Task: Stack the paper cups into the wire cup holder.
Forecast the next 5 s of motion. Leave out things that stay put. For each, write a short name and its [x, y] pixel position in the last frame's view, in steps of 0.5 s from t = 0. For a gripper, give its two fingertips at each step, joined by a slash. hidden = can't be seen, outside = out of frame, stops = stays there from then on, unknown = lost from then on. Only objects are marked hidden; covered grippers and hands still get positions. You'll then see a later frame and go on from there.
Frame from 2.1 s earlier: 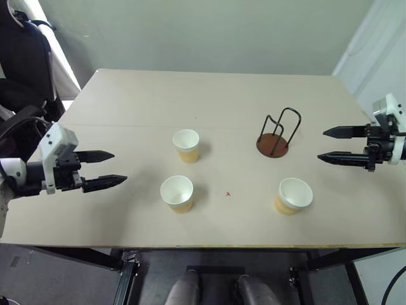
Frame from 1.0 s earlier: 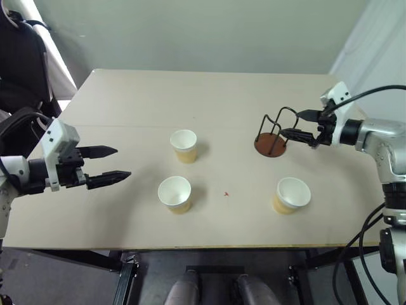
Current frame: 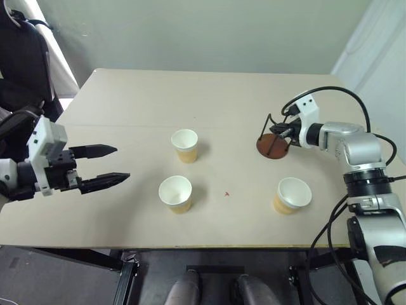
wire cup holder with brown base: [277, 136] [241, 153] [226, 173] [226, 183] [225, 187] stops
white and tan paper cup: [292, 196] [292, 196] [292, 196] [292, 196] [291, 196] [290, 196] [290, 196] [280, 187] [256, 142] [237, 153] [223, 184]
left gripper: [118, 149]/[131, 175] [129, 149]/[138, 180] [137, 152]/[143, 187] [139, 154]/[144, 190] [144, 154]/[147, 190] [154, 155]/[153, 192] [151, 157]/[151, 193] [148, 155]/[149, 191] [144, 152]/[147, 189] [140, 156]/[143, 192] [146, 155]/[148, 193]
right gripper: [270, 128]/[270, 130] [244, 146]/[245, 149] [230, 167]/[232, 172] [228, 174]/[232, 190] [247, 171]/[255, 204] [287, 178]/[293, 211] [283, 195]/[289, 223] [283, 187]/[280, 198] [270, 140]/[263, 157] [246, 153]/[242, 167] [242, 137]/[258, 175]

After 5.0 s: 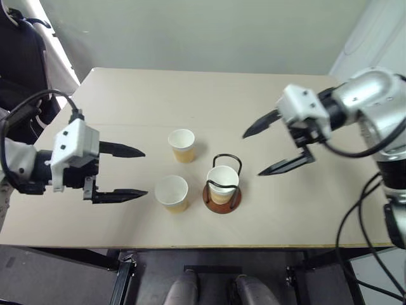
wire cup holder with brown base: [223, 187] [220, 187] [219, 187] [221, 187] [223, 187] [225, 187] [225, 187] [225, 187] [228, 187] stops
white and tan paper cup: [223, 184] [219, 184] [219, 184] [220, 184] [223, 184] [225, 184] [225, 184] [224, 184] [228, 184] stops
white and tan paper cup: [172, 194] [169, 195] [168, 195] [171, 186] [181, 143] [227, 134] [230, 153] [226, 179] [229, 180] stops
white and tan paper cup: [182, 146] [178, 146] [177, 147] [178, 146] hidden [184, 146] [184, 146] [184, 146] [188, 146] [190, 142] [194, 139]
left gripper: [146, 155]/[148, 193] [166, 178]/[159, 213] [170, 195]/[164, 213] [168, 194]/[169, 197] [176, 148]/[177, 152] [218, 139]/[218, 145] [222, 158]/[221, 163] [224, 139]/[213, 163] [202, 133]/[195, 161] [189, 142]/[187, 158] [194, 142]/[196, 147]
right gripper: [242, 137]/[258, 175] [311, 125]/[319, 161] [335, 122]/[340, 156] [339, 119]/[342, 154] [343, 114]/[343, 149] [337, 121]/[337, 157] [343, 122]/[340, 158] stops

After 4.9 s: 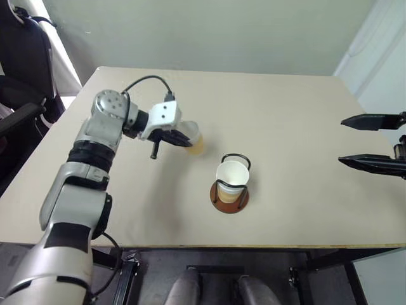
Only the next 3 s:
white and tan paper cup: [190, 137] [213, 144] [229, 154] [233, 174] [230, 175] [227, 175] [225, 176]
left gripper: [190, 140]/[192, 146] [210, 148]/[211, 155] [224, 154]/[222, 164] [220, 153]/[209, 172] [183, 153]/[177, 175] [146, 153]/[145, 178] [125, 152]/[128, 180]
right gripper: [341, 123]/[338, 159] [341, 124]/[338, 160] [343, 125]/[339, 160] [343, 127]/[339, 162] [341, 132]/[341, 167] [340, 137]/[343, 172] [338, 141]/[343, 175]

